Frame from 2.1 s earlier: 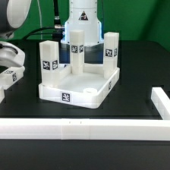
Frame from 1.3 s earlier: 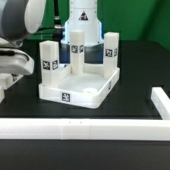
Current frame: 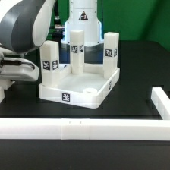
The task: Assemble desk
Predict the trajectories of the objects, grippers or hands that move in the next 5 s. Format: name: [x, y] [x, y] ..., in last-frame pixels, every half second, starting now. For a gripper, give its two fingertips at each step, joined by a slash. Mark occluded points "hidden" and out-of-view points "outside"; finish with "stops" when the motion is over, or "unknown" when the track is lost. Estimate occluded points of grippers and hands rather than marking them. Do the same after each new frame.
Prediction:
white desk leg: [10, 77] [4, 63] [2, 57] [1, 54] [0, 52] [1, 60] [7, 59] [30, 50] [45, 51] [70, 52] [81, 52]
gripper: [1, 78]/[11, 78] outside/[4, 63] outside/[3, 58] outside outside outside outside [34, 45]/[50, 47] [32, 47]/[48, 48] [59, 44]/[75, 45] [77, 46]/[92, 47]

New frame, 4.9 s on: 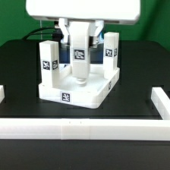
white desk leg: [80, 52] [84, 52] [88, 52] [90, 53] [92, 57] [93, 61] [92, 64] [93, 66] stops
gripper: [70, 45]/[86, 46] [76, 46]/[91, 47] [84, 41]/[98, 43] [83, 43]/[98, 45] [87, 49]/[101, 50] [87, 51]/[101, 53] [87, 56]/[100, 58] [87, 59]/[101, 61] [88, 60]/[101, 62] [79, 58]/[109, 62] [78, 42]/[110, 45]

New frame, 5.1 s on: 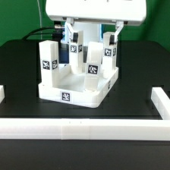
white desk top with three attached legs: [79, 78] [79, 78] [79, 78] [79, 78] [79, 78] [91, 79] [108, 79] [111, 80] stops
gripper: [77, 41]/[109, 43] [76, 48]/[108, 50] [78, 53]/[109, 53] [79, 56]/[105, 56] [85, 56]/[99, 56] [87, 55]/[99, 57] [89, 55]/[96, 58] [88, 55]/[99, 61] [83, 56]/[106, 62] [79, 57]/[109, 60] [78, 59]/[109, 58]

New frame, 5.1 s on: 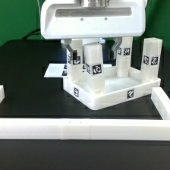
white desk leg: [94, 68] [93, 68] [91, 68] [92, 68] [95, 69] stops
white desk top with three attached legs: [111, 80] [111, 80] [110, 80] [114, 81] stops
gripper: [77, 59]/[108, 58] [85, 59]/[99, 59] [84, 59]/[98, 60] [85, 59]/[95, 61] [87, 58]/[94, 62] [86, 57]/[97, 63] [81, 58]/[106, 64] [82, 59]/[112, 62] [82, 61]/[108, 61] [88, 62]/[102, 62] [88, 61]/[102, 63]

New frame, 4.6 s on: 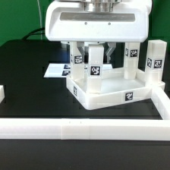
white desk leg: [95, 69] [96, 70] [96, 70] [97, 70] [98, 71] [99, 71] [99, 71] [99, 71] [98, 71] [98, 71] [97, 71]
gripper: [88, 62]/[102, 62] [88, 61]/[102, 63] [90, 61]/[101, 63] [92, 61]/[100, 65] [95, 62]/[99, 65] [93, 61]/[110, 67] [89, 61]/[116, 66] [84, 62]/[115, 64] [87, 64]/[109, 64] [91, 64]/[104, 64] [89, 63]/[101, 65]

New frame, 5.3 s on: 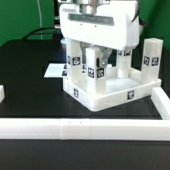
white desk top with three attached legs: [111, 81] [112, 81] [112, 81] [112, 81] [112, 81] [112, 81] [112, 81] [111, 81] [111, 81] [113, 81] [116, 81]
gripper: [91, 63]/[100, 66] [91, 63]/[96, 66] [95, 63]/[97, 67] [91, 61]/[103, 68] [85, 62]/[110, 67] [82, 63]/[112, 65] [83, 64]/[108, 64] [88, 64]/[102, 64] [88, 63]/[101, 65] [93, 63]/[100, 66] [96, 62]/[99, 66]

